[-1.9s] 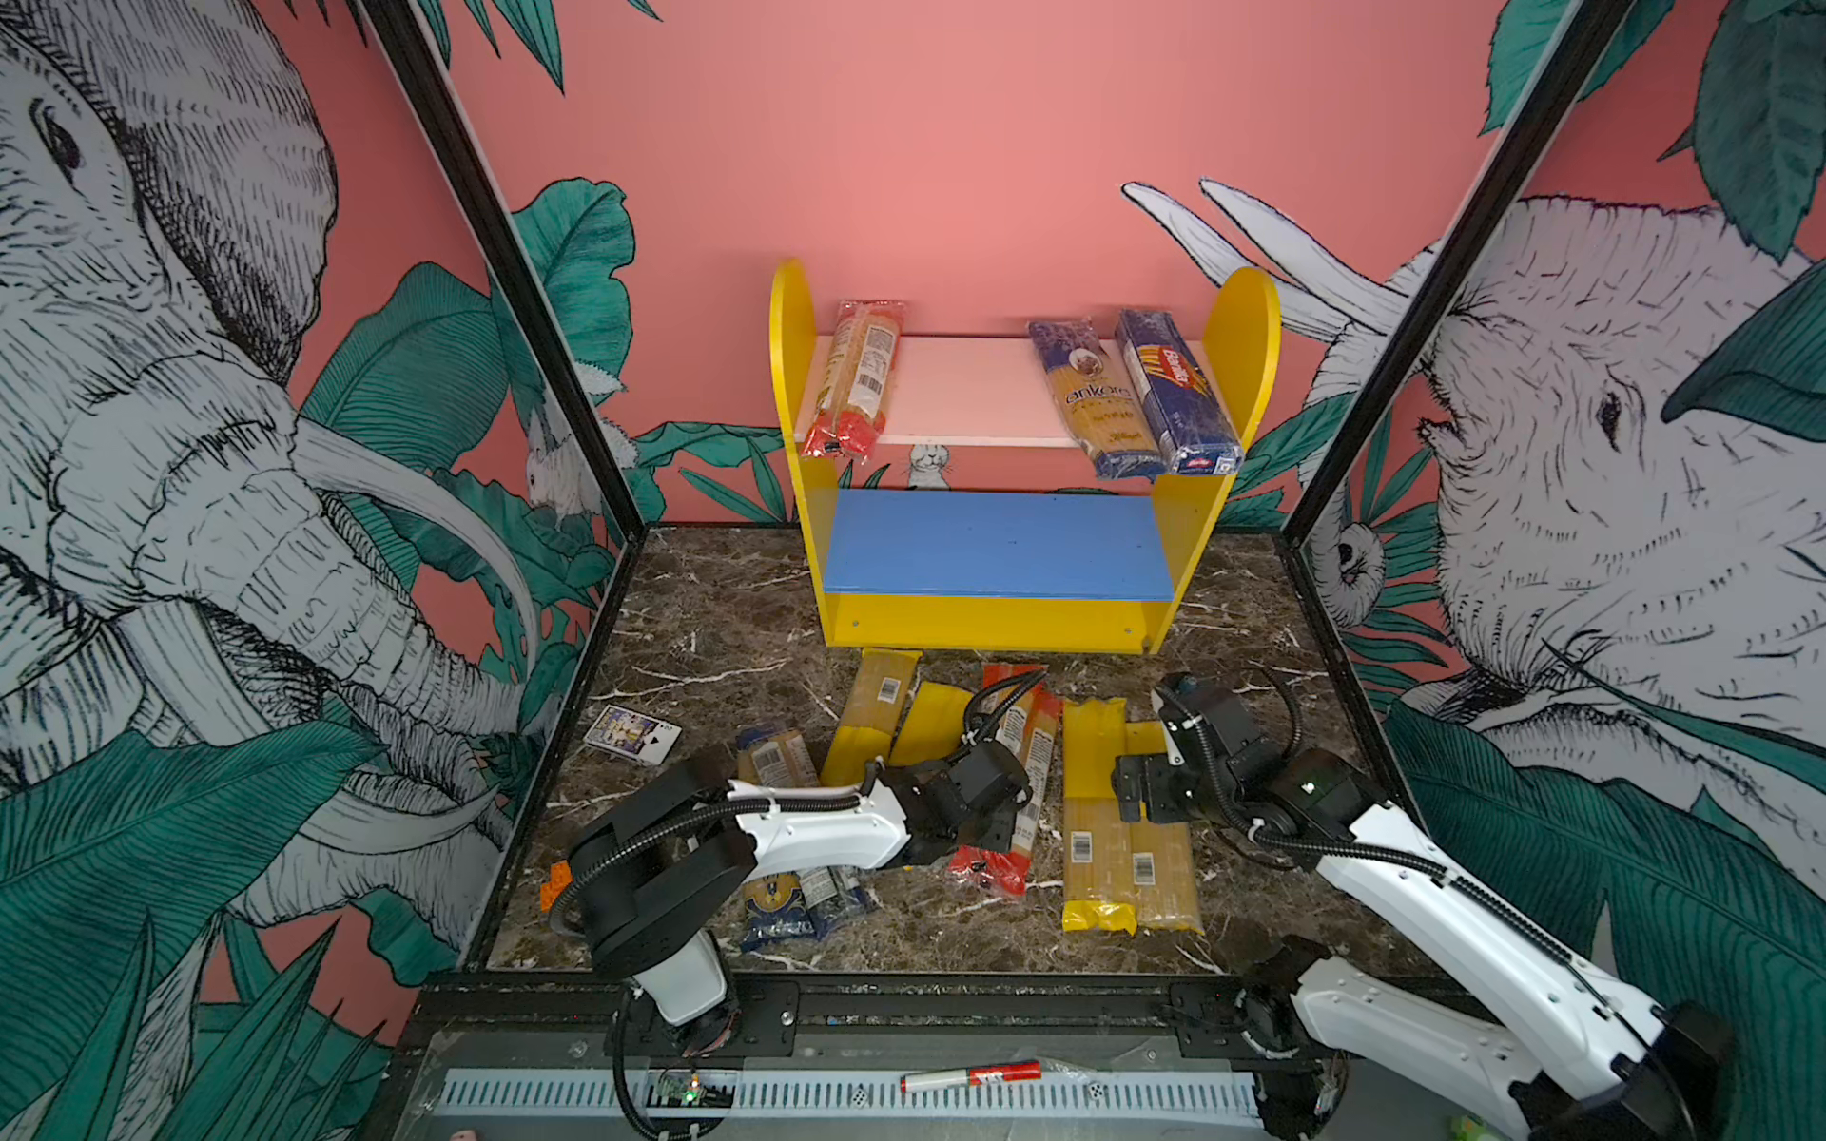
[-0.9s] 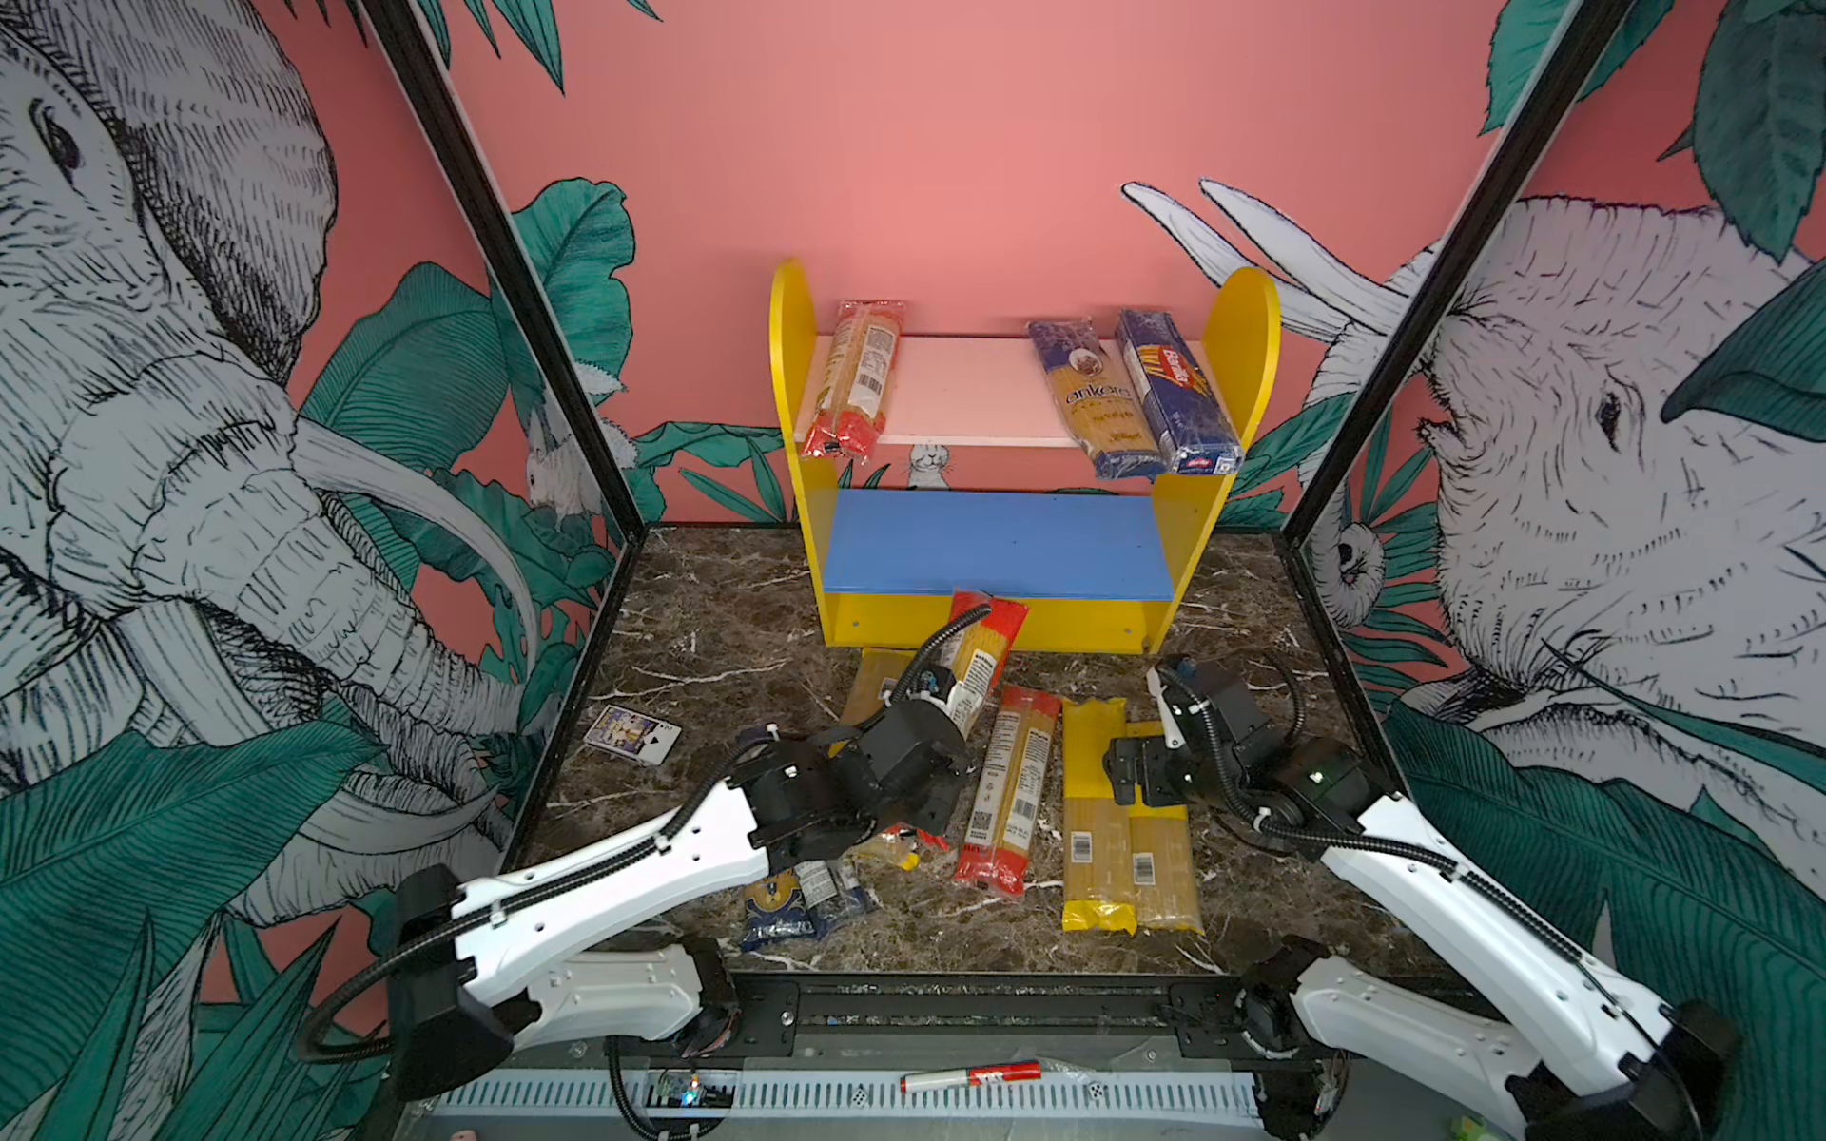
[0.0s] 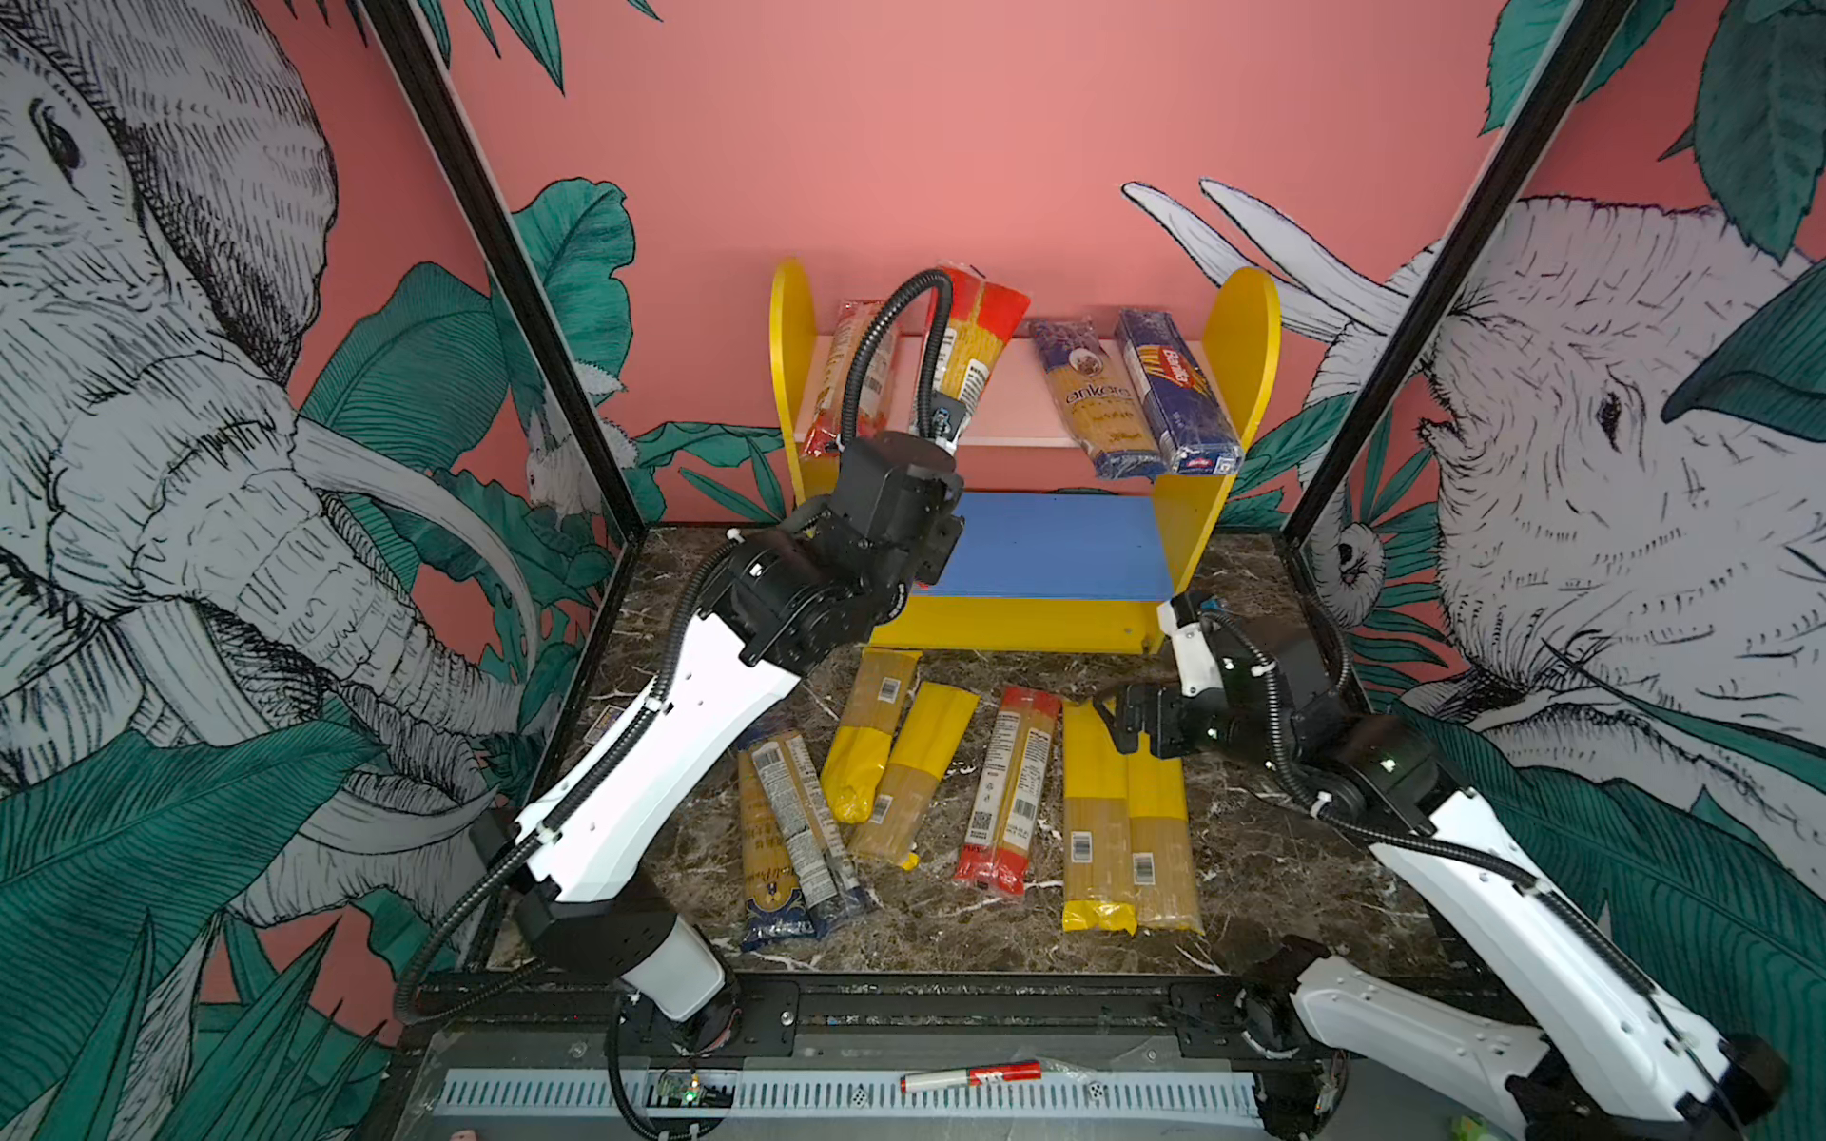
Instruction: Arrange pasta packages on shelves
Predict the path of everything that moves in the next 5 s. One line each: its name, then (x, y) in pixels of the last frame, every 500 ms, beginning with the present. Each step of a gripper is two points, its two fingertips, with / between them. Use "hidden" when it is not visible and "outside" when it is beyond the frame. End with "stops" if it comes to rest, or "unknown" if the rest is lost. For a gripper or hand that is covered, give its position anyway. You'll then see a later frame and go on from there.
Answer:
red spaghetti pack: (956, 385) (973, 294) (919, 294) (907, 308) (913, 305) (924, 382) stops
robot's left gripper: (903, 482)/(927, 493) (917, 399)/(941, 410) (890, 380)/(913, 386) (897, 378)/(919, 381) (902, 376)/(927, 379) (874, 345)/(917, 345) (891, 358)/(936, 358) (897, 424)/(955, 437) (809, 576)/(879, 591) (786, 735)/(851, 736) (773, 814)/(827, 806)
robot's right gripper: (1097, 696)/(1172, 686) (1076, 570)/(1152, 549) (1057, 534)/(1135, 511) (1055, 538)/(1135, 517) (1059, 537)/(1140, 518) (1070, 541)/(1152, 522) (1079, 548)/(1160, 530) (1146, 489)/(1242, 472) (1098, 532)/(1184, 519) (1067, 621)/(1141, 612) (1067, 636)/(1139, 624)

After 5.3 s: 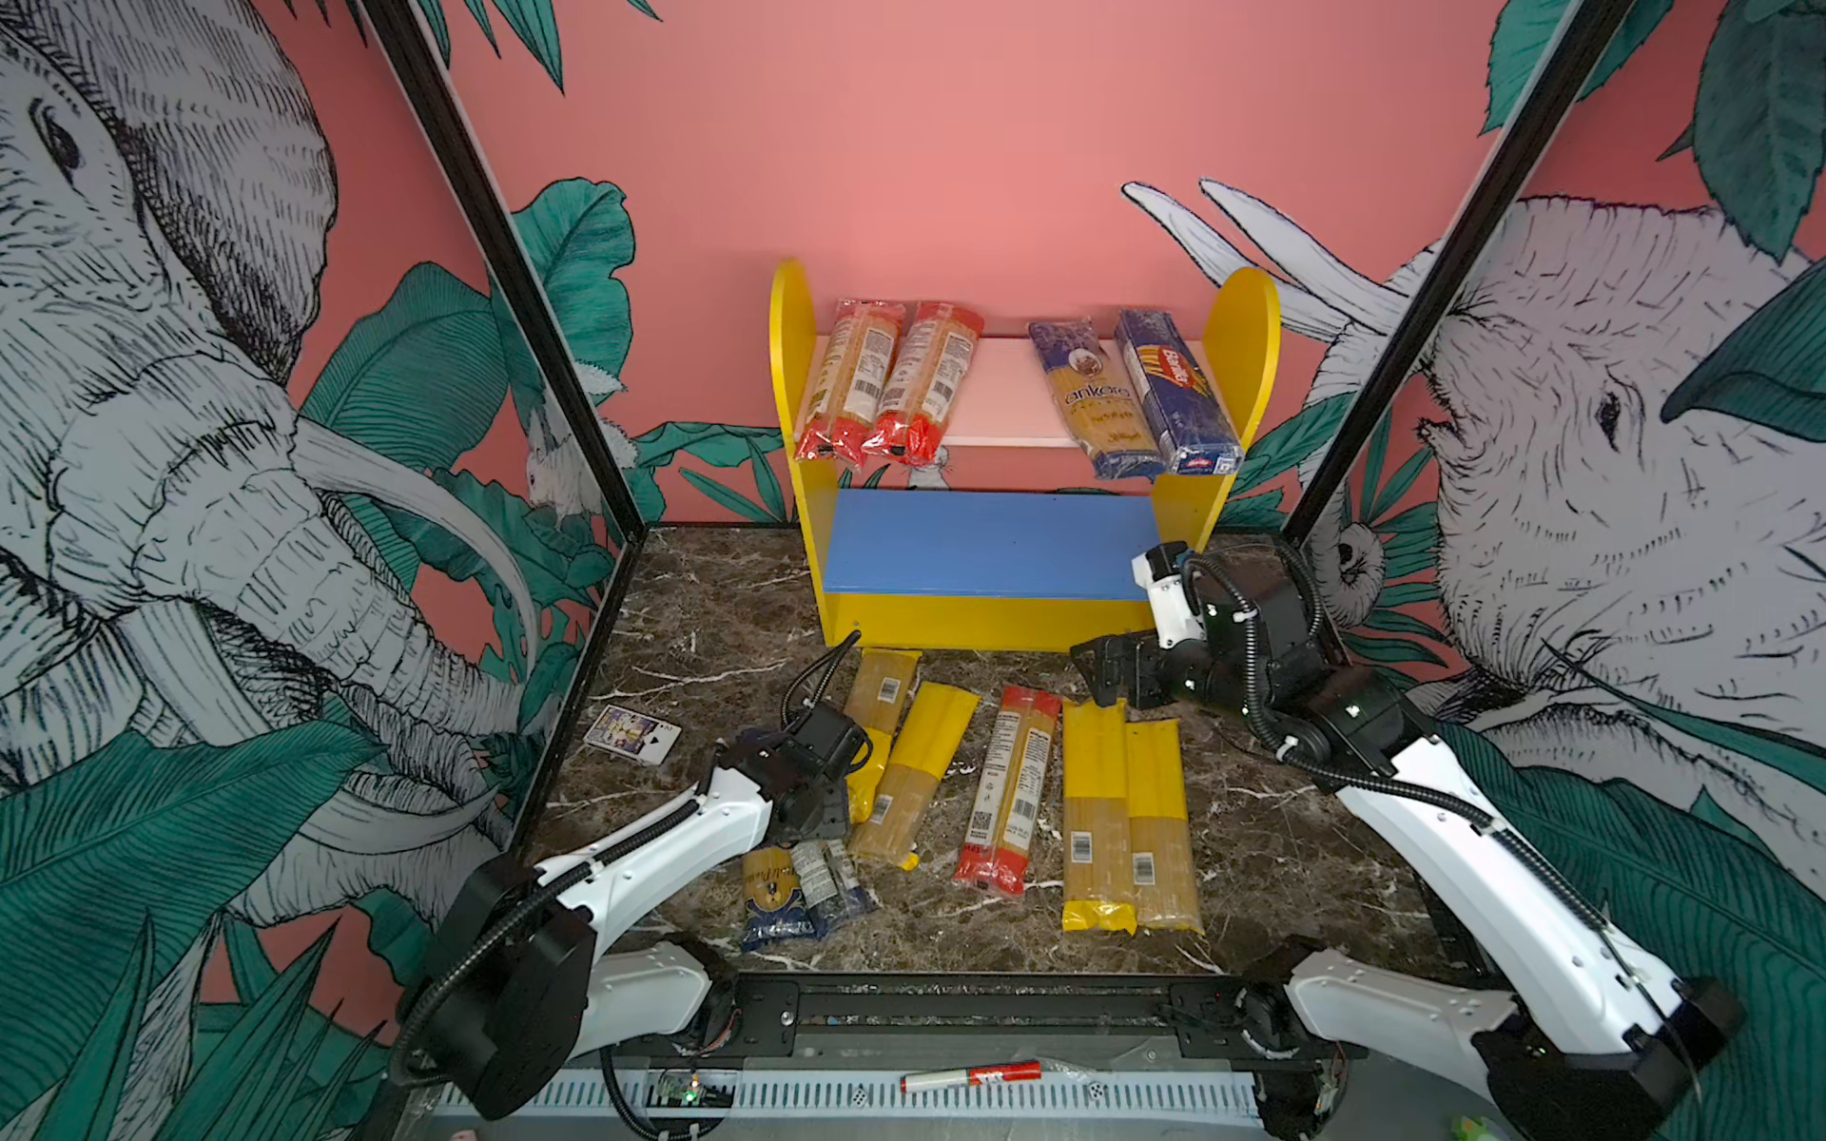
clear and blue spaghetti pack: (813, 827) (817, 791) (819, 761) (819, 759) (819, 756) (819, 753) (818, 749) (819, 734) (827, 697) (810, 651) (779, 582)
robot's left gripper: (782, 822)/(832, 816) (806, 768)/(834, 767) (800, 760)/(856, 760) (791, 804)/(846, 802) (806, 810)/(850, 806) (819, 805)/(846, 803) (808, 806)/(835, 805) (801, 797)/(827, 796) (820, 765)/(847, 765) (789, 741)/(818, 744) (767, 684)/(797, 689)
robot's right gripper: (1071, 654)/(1143, 638) (1077, 651)/(1150, 635) (1080, 652)/(1154, 636) (1072, 654)/(1145, 639) (1081, 651)/(1154, 637) (1081, 655)/(1155, 641) (1082, 655)/(1156, 642) (1083, 654)/(1157, 642) (1081, 656)/(1153, 644) (1085, 627)/(1159, 615) (1084, 610)/(1158, 598)

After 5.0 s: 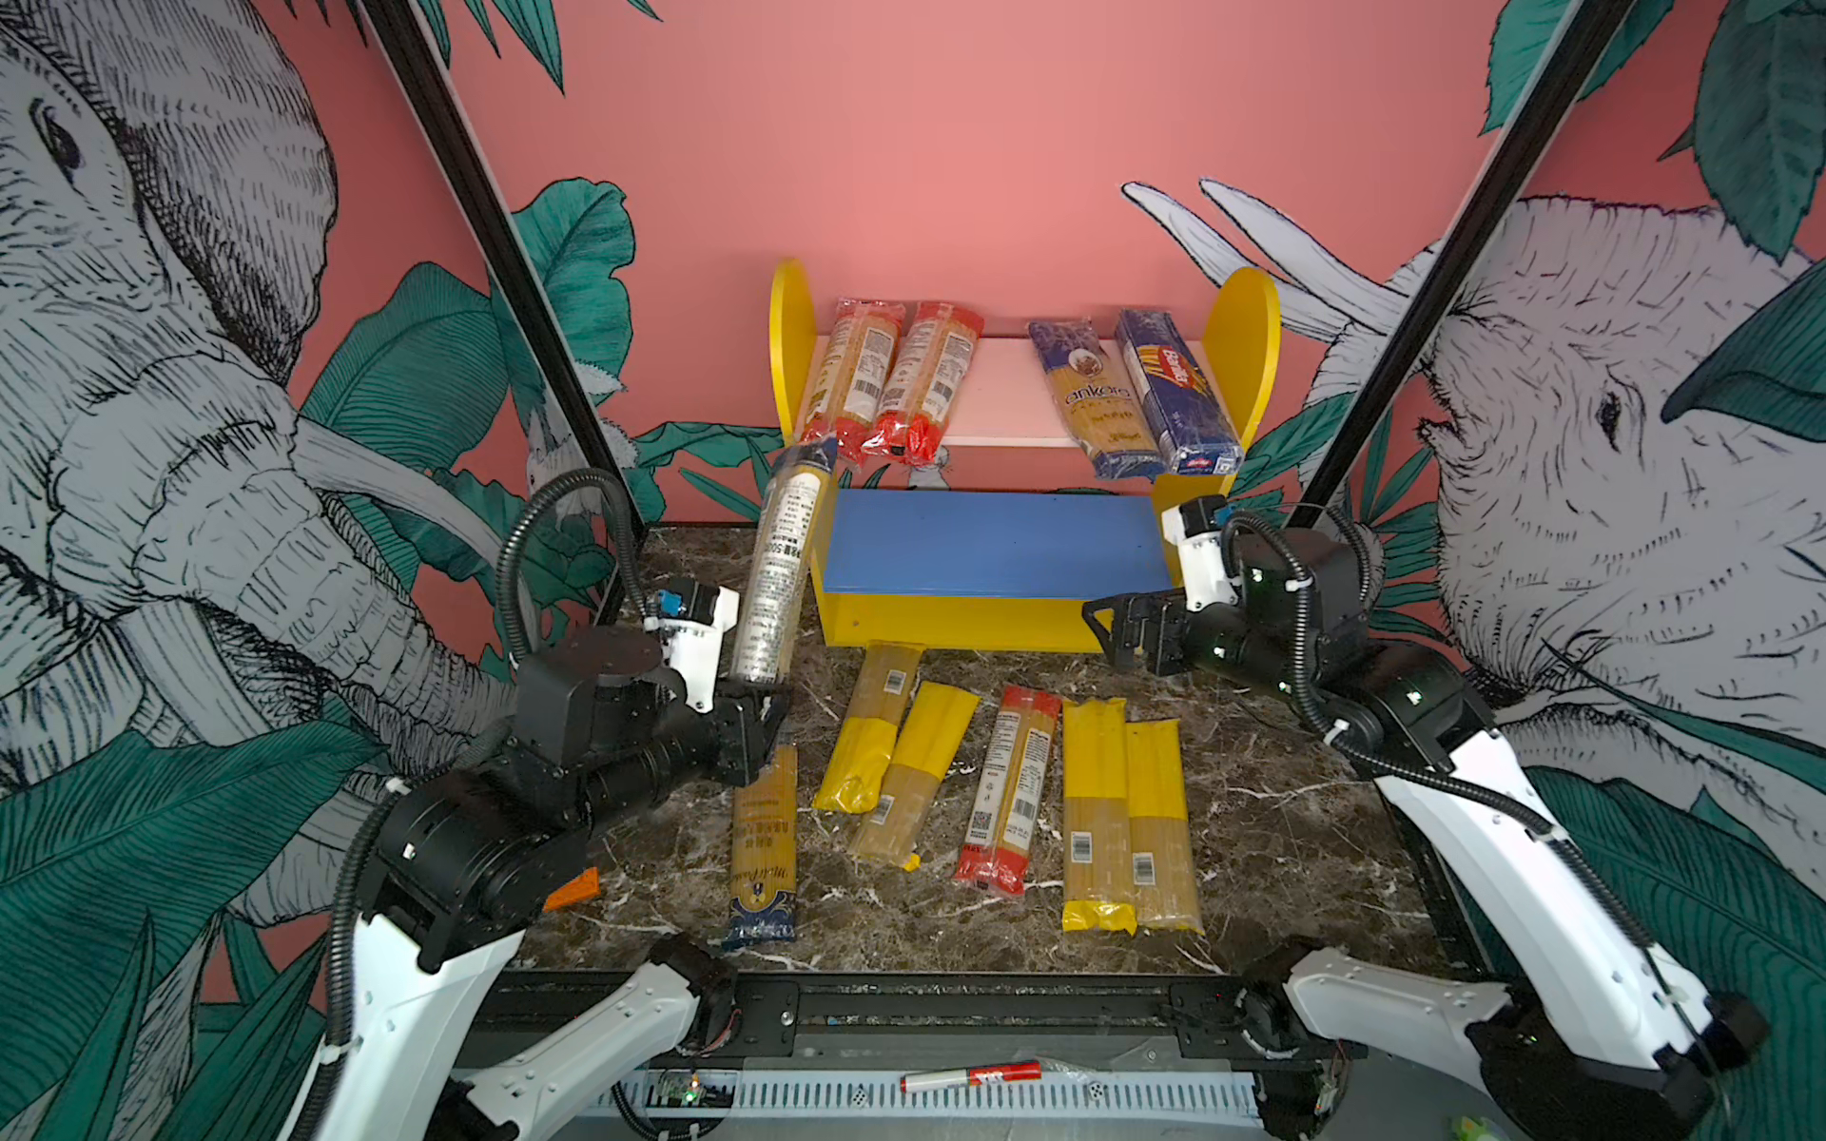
clear and blue spaghetti pack: (779, 582) (892, 417) (971, 314) (984, 291) (992, 293) (1000, 328) (1011, 377) (1024, 385) stops
robot's left gripper: (766, 684)/(797, 689) (882, 522)/(911, 527) (945, 407)/(974, 412) (983, 380)/(1010, 379) (1002, 393)/(1027, 389) (1000, 401)/(1022, 393) (991, 388)/(1027, 373) (1001, 365)/(1034, 352) (1022, 380)/(1051, 366) (1032, 402)/(1068, 392) (1008, 433)/(1056, 428)
robot's right gripper: (1084, 610)/(1158, 599) (1109, 597)/(1188, 584) (1133, 602)/(1216, 590) (1131, 599)/(1216, 586) (1135, 600)/(1221, 586) (1135, 599)/(1221, 586) (1137, 596)/(1223, 583) (1135, 592)/(1222, 580) (1155, 574)/(1245, 561) (1180, 585)/(1274, 573) (1232, 590)/(1336, 584)

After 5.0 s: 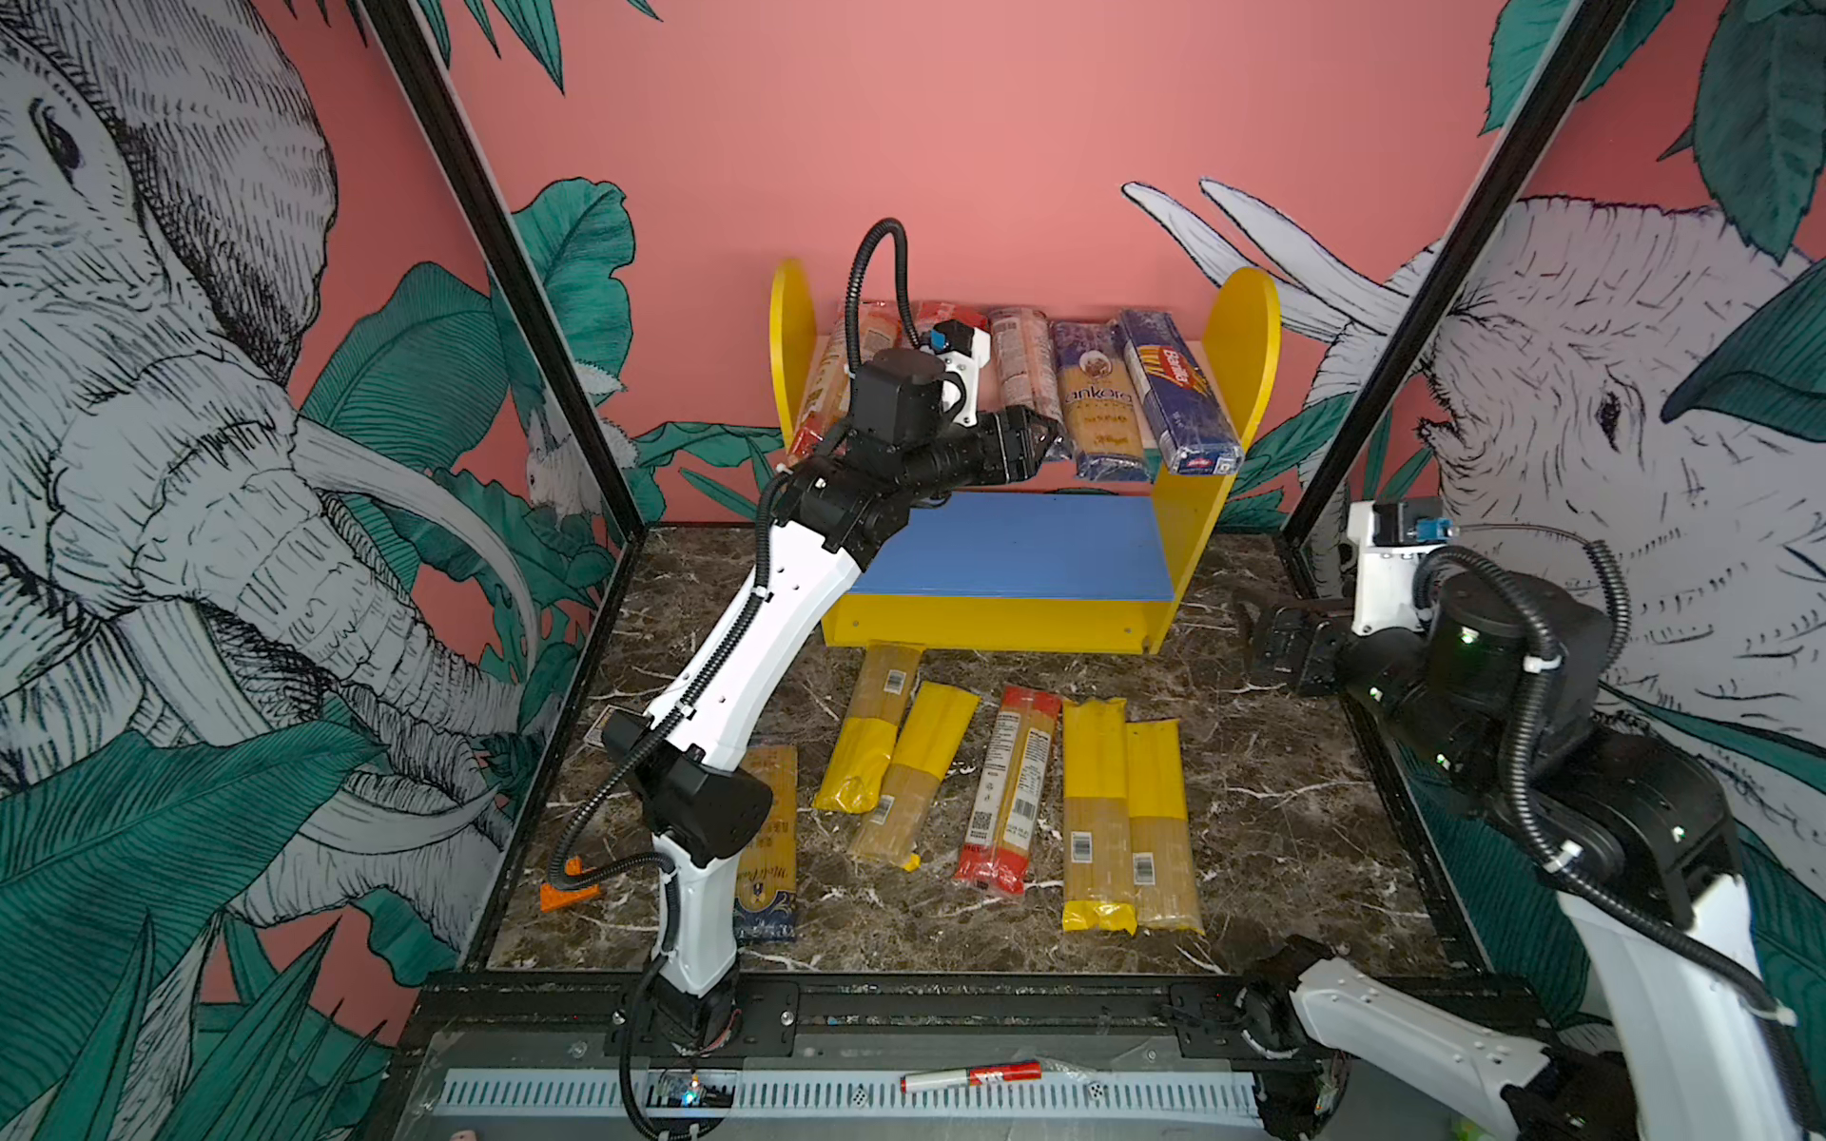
robot's left gripper: (1008, 433)/(1056, 428) (1020, 455)/(1071, 453) (1010, 478)/(1065, 477) (986, 443)/(1049, 442) (1007, 404)/(1070, 401) (1018, 415)/(1078, 412) (1041, 415)/(1093, 410) (1052, 417)/(1100, 412) (1025, 451)/(1082, 451) (933, 486)/(1002, 492) (796, 580)/(876, 590)
robot's right gripper: (1232, 590)/(1336, 584) (1226, 590)/(1330, 585) (1229, 592)/(1333, 587) (1226, 594)/(1330, 588) (1226, 594)/(1331, 586) (1221, 593)/(1326, 584) (1224, 592)/(1329, 584) (1229, 596)/(1335, 588) (1222, 595)/(1326, 587) (1200, 601)/(1300, 595) (1132, 646)/(1216, 643)

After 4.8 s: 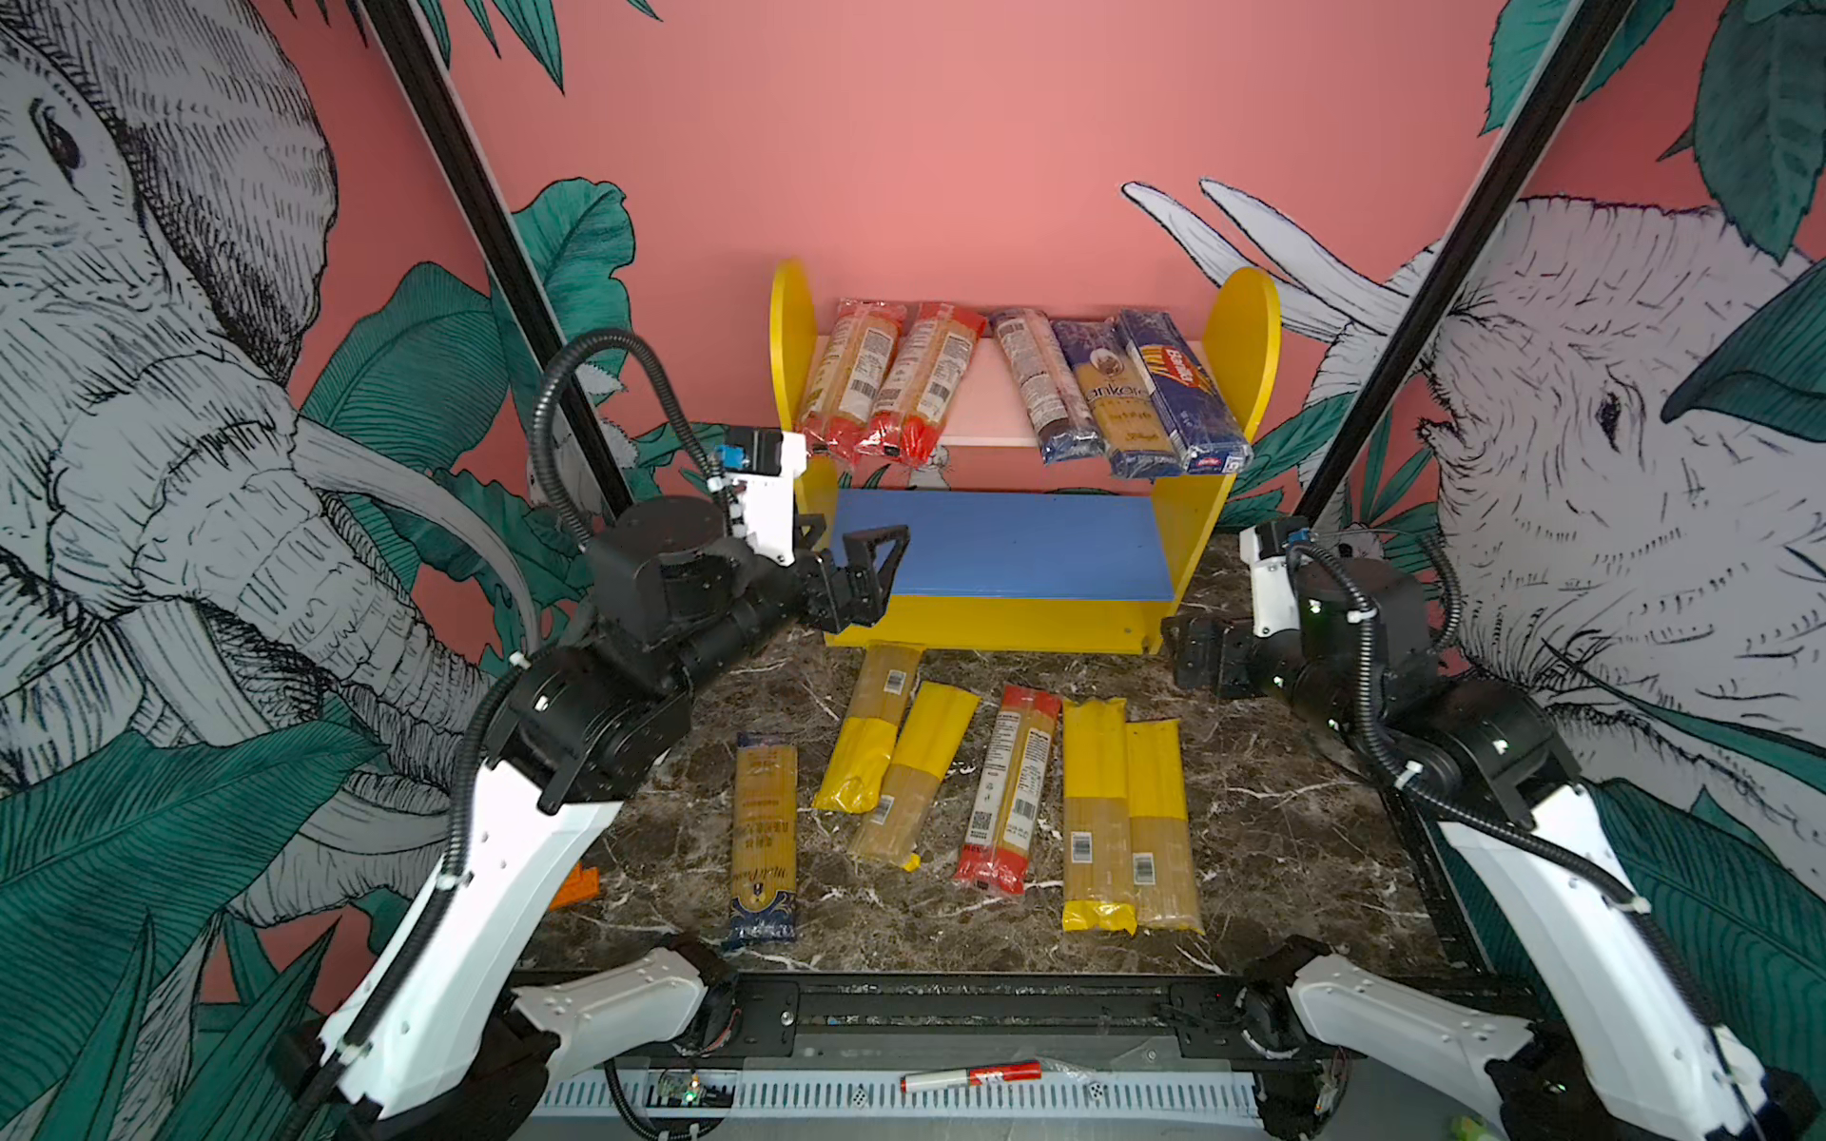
red spaghetti pack: (1010, 787) (1010, 787) (1010, 787) (1010, 787) (1010, 787) (1003, 778) (1014, 793) (1032, 778) (1053, 685) (1010, 481) (1003, 385)
robot's left gripper: (830, 521)/(908, 533) (782, 637)/(863, 646) (777, 697)/(859, 707) (767, 722)/(848, 731) (747, 738)/(829, 747) (745, 746)/(827, 754) (749, 745)/(831, 753) (754, 726)/(836, 733) (756, 673)/(842, 679) (768, 621)/(856, 633) (764, 579)/(853, 586)
robot's right gripper: (1165, 623)/(1255, 618) (1080, 695)/(1158, 687) (1012, 784)/(1085, 773) (985, 820)/(1057, 808) (966, 825)/(1038, 816) (987, 828)/(1020, 825) (1002, 831)/(1021, 829) (1034, 829)/(1054, 824) (1063, 766)/(1081, 757) (1017, 568)/(1039, 558) (999, 446)/(1018, 448)

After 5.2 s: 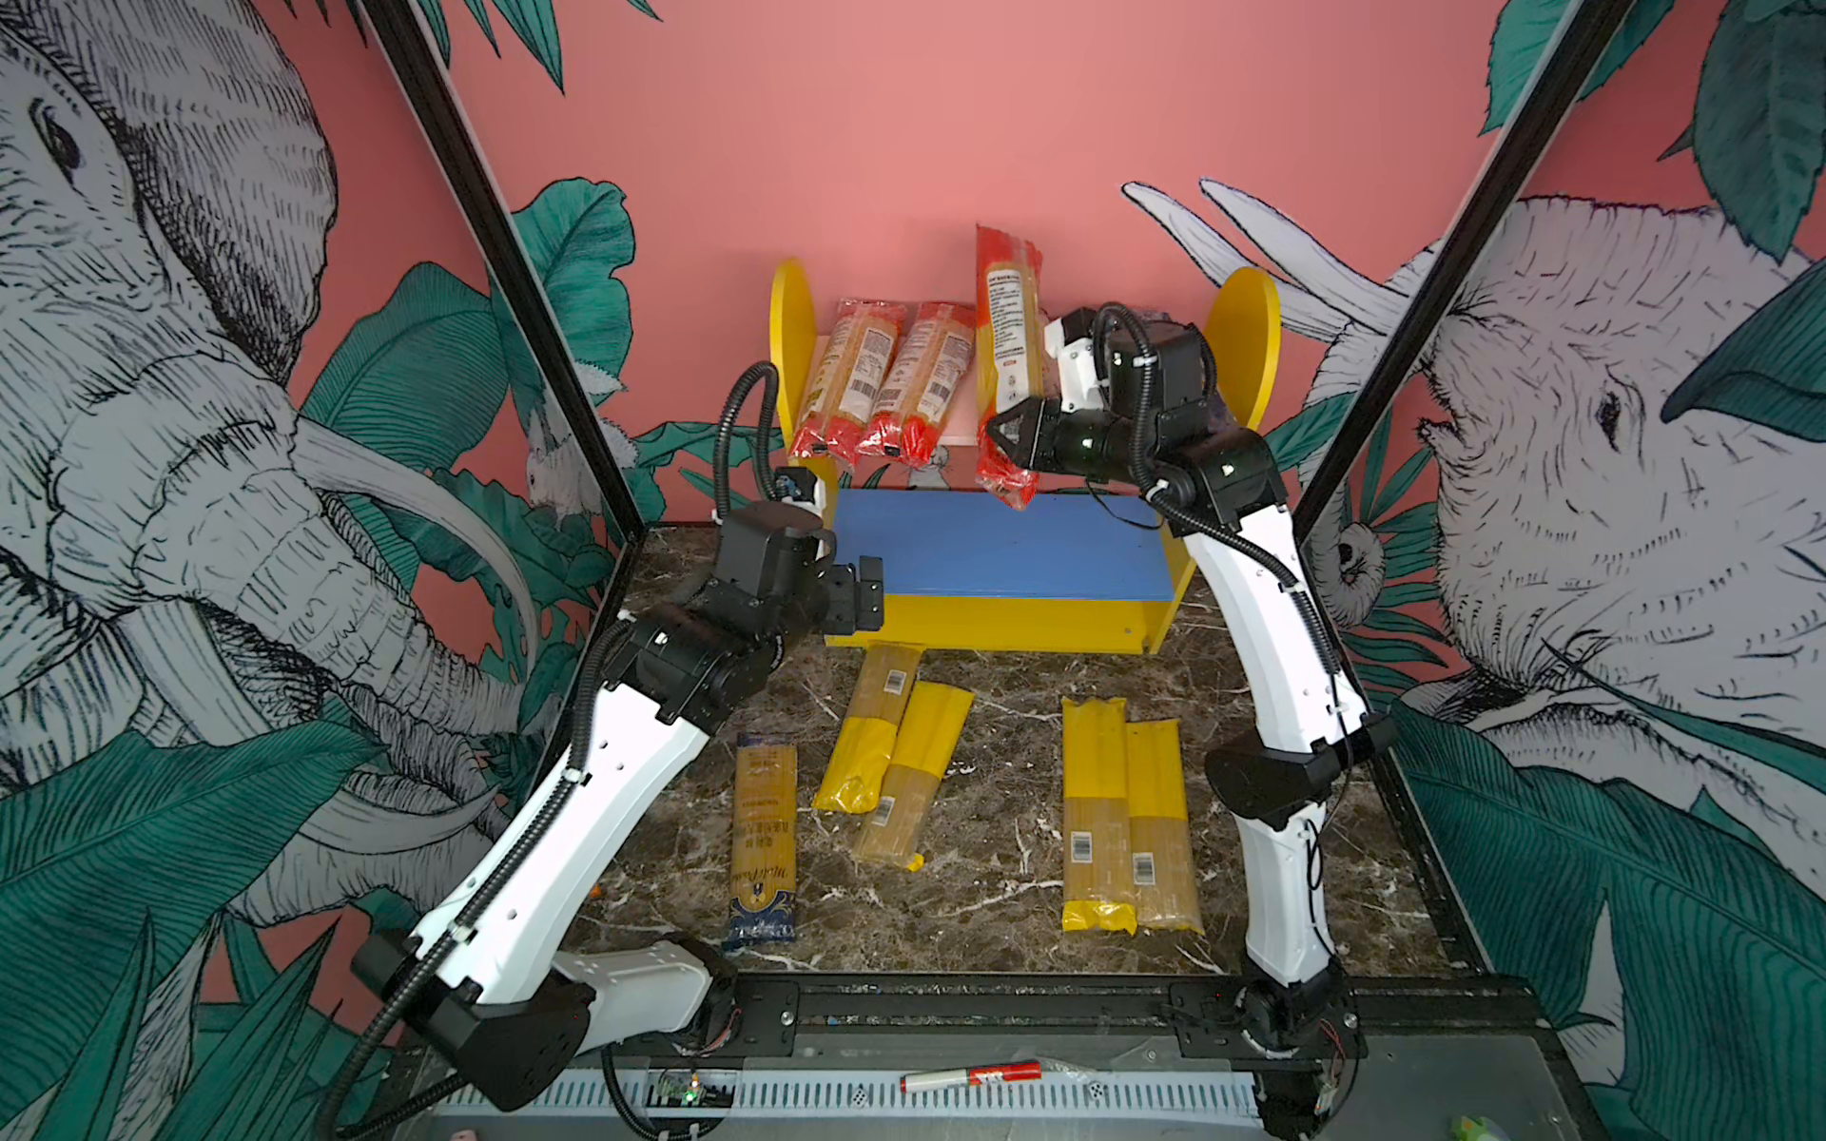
robot's left gripper: (792, 567)/(878, 570) (877, 516)/(954, 521) (910, 480)/(985, 485) (907, 467)/(982, 472) (906, 451)/(978, 452) (880, 448)/(957, 456) (808, 418)/(890, 403) (835, 433)/(897, 393) (837, 432)/(888, 378) (858, 437)/(901, 378) (878, 447)/(919, 388)
robot's right gripper: (992, 421)/(1009, 424) (987, 382)/(1005, 392) (987, 353)/(1014, 369) (1003, 355)/(1033, 368) (1006, 363)/(1037, 375) (1015, 369)/(1049, 380) (1027, 389)/(1069, 399) (1041, 409)/(1087, 417) (1055, 412)/(1102, 420) (1064, 408)/(1111, 417) (1077, 413)/(1122, 423)

